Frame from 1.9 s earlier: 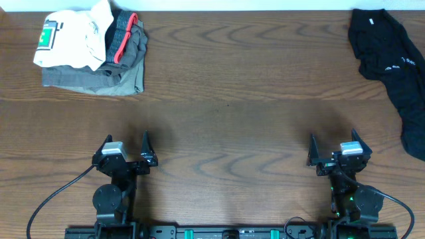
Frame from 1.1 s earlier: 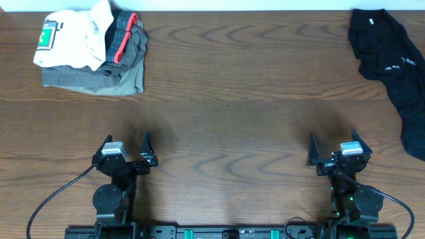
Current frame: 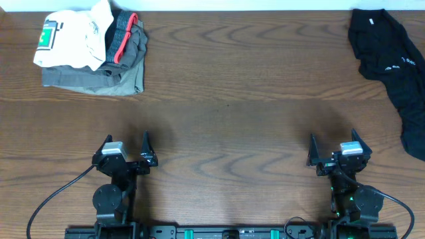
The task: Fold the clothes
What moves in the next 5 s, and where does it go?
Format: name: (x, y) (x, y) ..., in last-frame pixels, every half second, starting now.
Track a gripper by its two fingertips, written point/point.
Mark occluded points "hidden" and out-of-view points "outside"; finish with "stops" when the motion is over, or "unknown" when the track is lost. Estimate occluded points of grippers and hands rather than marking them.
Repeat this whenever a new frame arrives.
black T-shirt with white logo: (397, 74) (397, 74) (397, 74) (397, 74) (397, 74) (397, 74) (397, 74) (396, 74) (372, 78) (329, 83) (304, 89)
robot's left gripper: (112, 137)/(146, 133) (114, 136)/(148, 133) (111, 118)/(148, 117) (124, 87)/(157, 83) (169, 89)/(195, 88) (172, 87)/(198, 87) (173, 86)/(198, 86) (175, 85)/(195, 85) (161, 78)/(182, 77) (129, 77)/(150, 73) (129, 81)/(150, 76)
robot's right gripper: (313, 134)/(351, 130) (313, 131)/(353, 126) (326, 103)/(371, 96) (316, 43)/(350, 40) (342, 36)/(373, 42) (366, 59)/(387, 67) (370, 67)/(384, 74) (370, 70)/(370, 70) (282, 62)/(282, 62) (232, 94)/(232, 94) (217, 89)/(234, 83)

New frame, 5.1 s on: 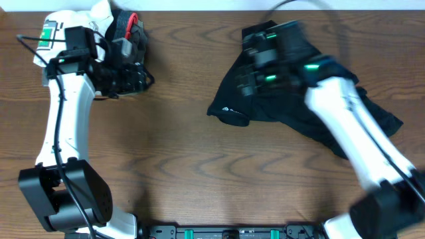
black T-shirt with white logo: (300, 90) (299, 90) (299, 90) (299, 90) (299, 90) (299, 90) (297, 90) (297, 89) (282, 90) (265, 93) (263, 91)
robot's left gripper: (136, 85)/(156, 83) (193, 99)/(210, 112) (206, 102)/(222, 118) (223, 105)/(236, 123) (215, 104)/(229, 123) (215, 104)/(222, 114) (212, 113)/(221, 125) (214, 112)/(214, 112) (186, 68)/(187, 68) stops
robot's right gripper: (238, 80)/(257, 75) (310, 99)/(336, 103) (318, 104)/(345, 109) (319, 109)/(346, 116) (321, 108)/(347, 114) (321, 106)/(347, 113) (321, 105)/(347, 112) (320, 106)/(346, 112) (307, 115)/(328, 119) (286, 137)/(286, 137) (277, 138)/(277, 138)

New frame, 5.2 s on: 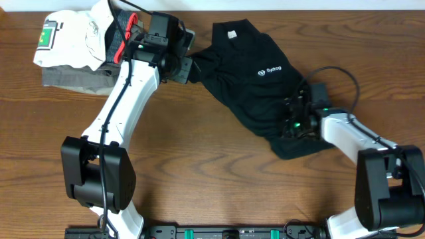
black T-shirt with white logo: (262, 90) (260, 80) (257, 80) (254, 80) (254, 79) (251, 81) (236, 96) (234, 97) (233, 98) stops
robot's left gripper: (179, 69)/(179, 69) (171, 69)/(172, 69) (170, 69)/(171, 69) (169, 68)/(169, 69) (168, 68)/(169, 68) (163, 71)/(164, 71) (136, 68)/(137, 68) (140, 69)/(141, 69) (151, 79)/(152, 79) (154, 76)/(155, 76) (154, 76)/(155, 76)
robot's right gripper: (283, 130)/(283, 130) (323, 107)/(323, 107) (314, 98)/(321, 100) (285, 132)/(302, 130) (298, 138)/(298, 138) (309, 118)/(309, 118) (313, 130)/(313, 130) (307, 98)/(307, 98) (293, 79)/(296, 79) (279, 97)/(296, 99) (266, 112)/(280, 113)

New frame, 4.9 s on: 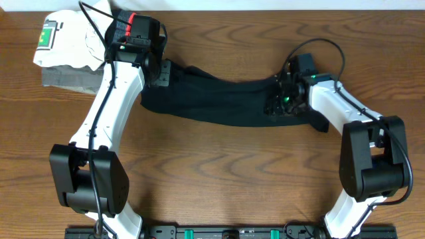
black T-shirt with white logo: (231, 99) (231, 99) (234, 96) (242, 88) (240, 89) (232, 111) (248, 122) (222, 141) (252, 126) (252, 108) (252, 90)
robot's left gripper: (154, 76)/(155, 76) (154, 76)/(155, 76) (155, 76)/(155, 76) (143, 57)/(144, 57) (106, 57)/(107, 57) (103, 72)/(104, 73) (80, 87)/(81, 87) (73, 105)/(75, 105) (124, 61)/(125, 61) (154, 38)/(155, 38) (172, 26)/(172, 26)
robot's right gripper: (266, 111)/(280, 112) (274, 110)/(276, 110) (276, 104)/(276, 104) (323, 78)/(323, 78) (375, 60)/(375, 60) outside outside outside (417, 87)/(417, 87) (390, 58)/(390, 58) (365, 43)/(365, 43)

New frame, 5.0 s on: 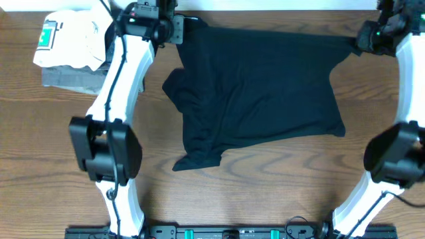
black T-shirt with white logo: (252, 89) (251, 84) (249, 91) (248, 98) stops
robot's left gripper: (172, 25)/(173, 25) (182, 12)/(183, 12) (182, 28)/(183, 28) (177, 59)/(177, 59) (163, 78)/(178, 80) (157, 79)/(175, 81) (137, 87)/(163, 87) (158, 114)/(182, 114) (177, 147)/(198, 145) (182, 162)/(192, 161) (186, 161)/(187, 160)
robot's right gripper: (364, 42)/(364, 42) (349, 35)/(349, 35) (339, 48)/(339, 48) (333, 67)/(333, 67) (329, 65)/(340, 69) (341, 63)/(357, 69) (364, 61)/(384, 67) (346, 91)/(365, 99) (324, 108)/(345, 114) (326, 106)/(348, 112) (328, 104)/(349, 111)

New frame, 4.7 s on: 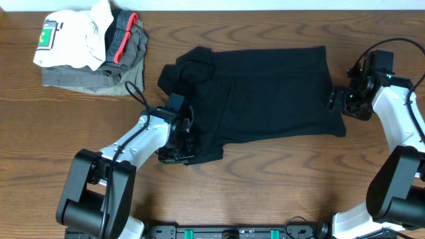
black T-shirt with white logo: (248, 99) (248, 99) (248, 98) (249, 98) (248, 96) (247, 97) (247, 102) (247, 107) stops
robot's left gripper: (187, 161)/(188, 161) (183, 151)/(183, 151) (180, 142)/(181, 142) (180, 141)/(181, 141) (164, 125)/(164, 125) (154, 135)/(155, 135) (154, 112)/(154, 112) (177, 88)/(178, 88) (174, 90)/(175, 89) (153, 89)/(182, 85) (146, 95)/(175, 89)
robot's right gripper: (327, 104)/(348, 111) (325, 109)/(346, 116) (322, 127)/(342, 134) (338, 130)/(338, 130) (348, 128)/(348, 128) (354, 138)/(354, 138) (352, 124)/(352, 124) (342, 117)/(342, 117) (334, 109)/(334, 109) (319, 106)/(340, 118) (313, 111)/(336, 119)

